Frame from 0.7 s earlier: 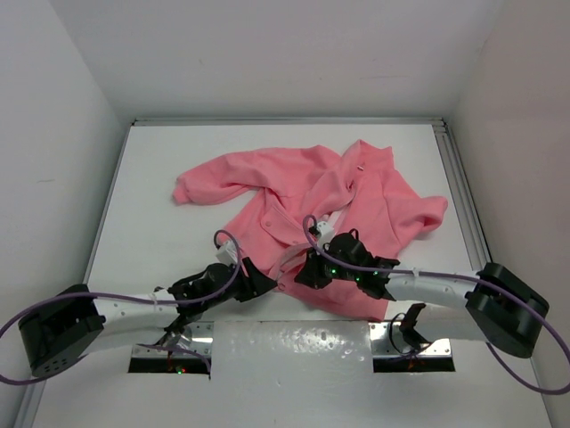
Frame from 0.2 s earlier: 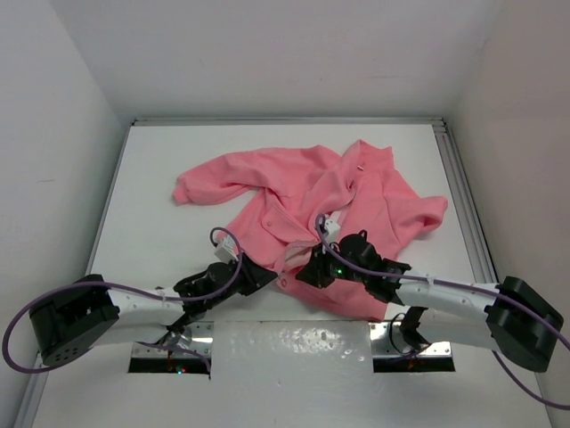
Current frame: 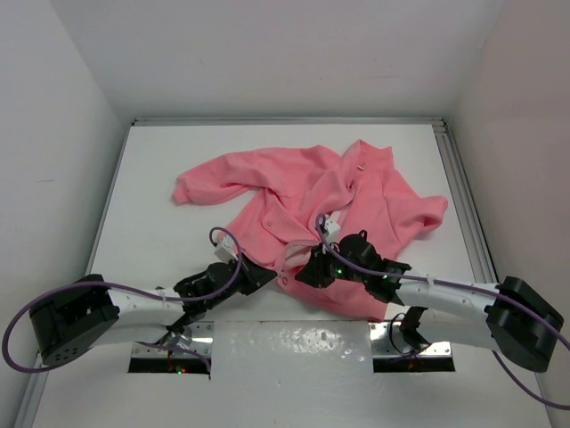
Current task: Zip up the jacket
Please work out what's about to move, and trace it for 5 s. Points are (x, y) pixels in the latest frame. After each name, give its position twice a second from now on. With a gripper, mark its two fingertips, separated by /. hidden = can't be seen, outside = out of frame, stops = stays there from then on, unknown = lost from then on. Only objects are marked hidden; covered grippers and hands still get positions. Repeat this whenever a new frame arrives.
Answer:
pink zip-up jacket: (324, 217) (324, 217) (324, 217) (324, 217) (323, 218) (323, 218) (323, 218) (315, 225) (322, 227) (337, 225) (335, 228)
robot's left gripper: (274, 272)/(276, 272) (278, 269)/(279, 268) (280, 271)/(281, 270) (281, 274)/(282, 273) (281, 272)/(282, 271) (280, 274)/(281, 273) (276, 264)/(278, 265) (208, 241)/(209, 241) (193, 239)/(194, 238) (266, 230)/(283, 233) (317, 196)/(337, 208)
robot's right gripper: (295, 277)/(297, 276) (291, 279)/(292, 278) (286, 279)/(293, 273) (282, 282)/(288, 274) (284, 277)/(286, 275) (290, 273)/(290, 273) (318, 227)/(319, 227) (367, 151)/(368, 151) (412, 149)/(412, 149) (362, 162)/(362, 162) (355, 181)/(356, 180)

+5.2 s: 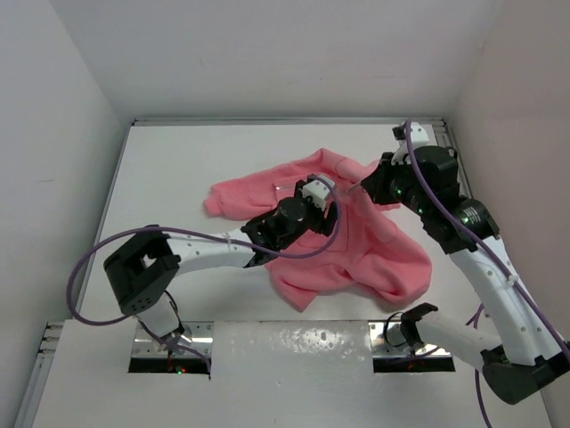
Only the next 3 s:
pink zip-up jacket: (335, 228) (334, 230) (335, 232) (319, 235) (302, 238) (289, 240) (289, 240)
robot's left gripper: (319, 196)/(339, 210) (337, 181)/(355, 197) (342, 189)/(344, 191) (263, 193)/(266, 194) (246, 214)/(249, 214) (257, 195)/(279, 197) (235, 146)/(271, 141)
robot's right gripper: (364, 181)/(364, 181) (370, 186)/(370, 186) (384, 184)/(384, 184) (352, 174)/(352, 174) (386, 174)/(387, 174) (365, 180)/(365, 180) (365, 178)/(396, 179)

